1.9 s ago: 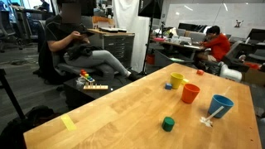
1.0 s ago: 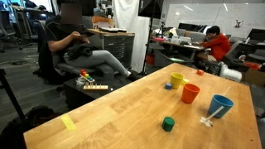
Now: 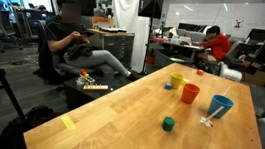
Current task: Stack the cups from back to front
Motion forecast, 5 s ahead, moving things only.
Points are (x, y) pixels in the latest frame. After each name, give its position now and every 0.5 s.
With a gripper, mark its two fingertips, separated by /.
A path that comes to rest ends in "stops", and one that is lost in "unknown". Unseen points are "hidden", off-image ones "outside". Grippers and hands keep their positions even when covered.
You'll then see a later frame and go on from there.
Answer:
blue cup: (220, 106) (220, 106) (220, 106) (220, 106) (220, 106) (220, 106) (220, 106) (221, 105) (222, 100) (226, 79) (219, 59)
gripper: (253, 64)/(248, 73) (242, 73)/(235, 81) (235, 81)/(227, 89) (230, 88)/(221, 97) (226, 93)/(217, 102) (222, 95)/(212, 104) (217, 99)/(212, 105) (216, 101)/(215, 102) (217, 99)/(216, 100) (222, 77)/(221, 78) (216, 49)/(216, 49)

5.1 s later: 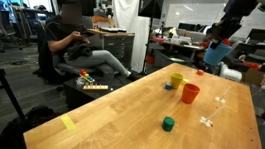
blue cup: (217, 54) (209, 65) (202, 74) (198, 81) (193, 88) (192, 90) (192, 89) (192, 89) (192, 89) (193, 90) (197, 88)
orange cup: (190, 93) (190, 93) (190, 93) (190, 93) (190, 93) (190, 93) (190, 93) (190, 93) (190, 93) (191, 94) (196, 92)
gripper: (213, 48)/(213, 48) (205, 61)/(204, 61) (197, 71)/(196, 71) (193, 79)/(192, 79) (192, 81)/(190, 82) (196, 79)/(185, 83) (198, 80)/(185, 85) (198, 81)/(185, 88) (196, 86)/(185, 93) (192, 91)/(188, 93) (193, 91)/(192, 92)

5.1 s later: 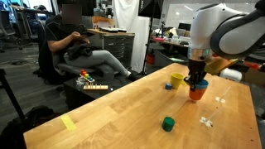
blue cup: (199, 87) (200, 66) (203, 50) (196, 49) (186, 55) (183, 60) (182, 65) (181, 70) (178, 75) stops
orange cup: (197, 91) (197, 70) (200, 55) (193, 53) (184, 58) (181, 64) (180, 69) (180, 74) (177, 78) stops
gripper: (193, 90)/(192, 90) (193, 68)/(192, 68) (197, 49)/(196, 49) (191, 49)/(189, 49) (180, 55)/(179, 55) (177, 60)/(176, 60) (177, 66)/(176, 66) (176, 70)/(175, 70) (177, 72)/(173, 72) (180, 68)/(168, 69) (182, 54)/(169, 55)

